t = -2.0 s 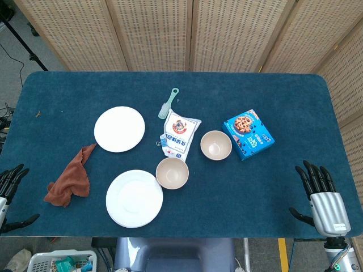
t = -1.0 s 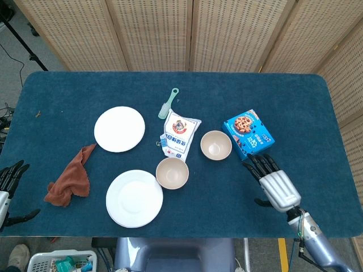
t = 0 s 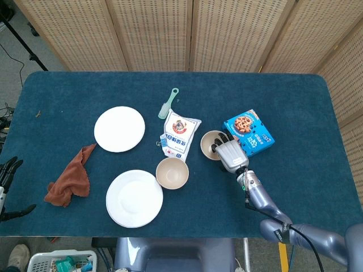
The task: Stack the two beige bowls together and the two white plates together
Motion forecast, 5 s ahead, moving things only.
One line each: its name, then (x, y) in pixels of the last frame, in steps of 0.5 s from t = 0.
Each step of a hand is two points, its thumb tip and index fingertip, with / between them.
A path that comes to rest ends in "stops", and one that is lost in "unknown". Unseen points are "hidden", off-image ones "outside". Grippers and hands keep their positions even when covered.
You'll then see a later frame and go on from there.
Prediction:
beige bowl: (216, 145) (210, 144) (197, 151) (174, 163) (168, 171) (169, 172) stops
right robot hand: (220, 167)/(213, 151) (217, 162)/(213, 153) (206, 168)/(202, 160) (182, 179)/(178, 170) (174, 185)/(170, 176) (174, 186)/(170, 177) (173, 189)/(165, 173) (173, 193)/(164, 180) (170, 196)/(163, 190) (169, 198)/(161, 193) (168, 199)/(159, 194)

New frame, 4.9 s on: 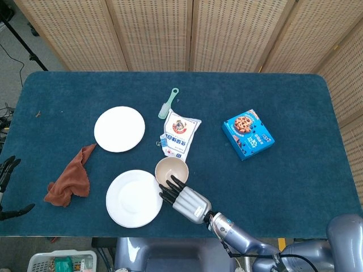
left robot hand: (35, 205)/(20, 160) (35, 205)/(20, 160) (35, 205)/(22, 160) (42, 204)/(33, 160) (62, 193)/(57, 151) (89, 176)/(91, 141) (105, 163)/(109, 132) (111, 155)/(114, 130) (115, 150)/(118, 137) (114, 147)/(116, 142) (113, 142)/(115, 138)
right robot hand: (168, 199)/(159, 194) (168, 199)/(159, 195) (174, 195)/(163, 186) (209, 177)/(197, 153) (264, 180)/(258, 143) (289, 186)/(293, 147) (298, 188)/(305, 149) stops

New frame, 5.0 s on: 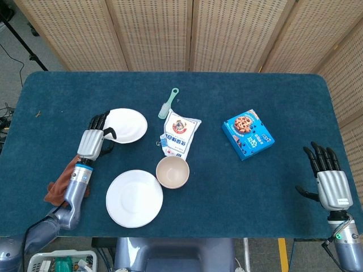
white plate: (123, 126) (118, 136) (115, 145) (115, 157) (121, 173) (125, 182) (124, 194) (125, 199) stops
left robot hand: (113, 142)/(115, 138) (105, 146)/(107, 142) (100, 154)/(103, 150) (99, 164)/(103, 161) (103, 178)/(107, 176) (105, 194)/(110, 190) (102, 212)/(109, 201) (96, 222)/(114, 186) (93, 216)/(110, 180) (96, 206)/(111, 171) (103, 204)/(118, 171)

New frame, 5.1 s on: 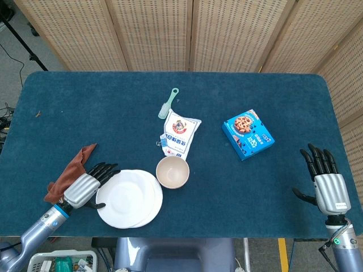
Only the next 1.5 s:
left robot hand: (105, 205)/(120, 171) (112, 206)/(129, 173) (120, 207)/(138, 175) (114, 199)/(129, 165)

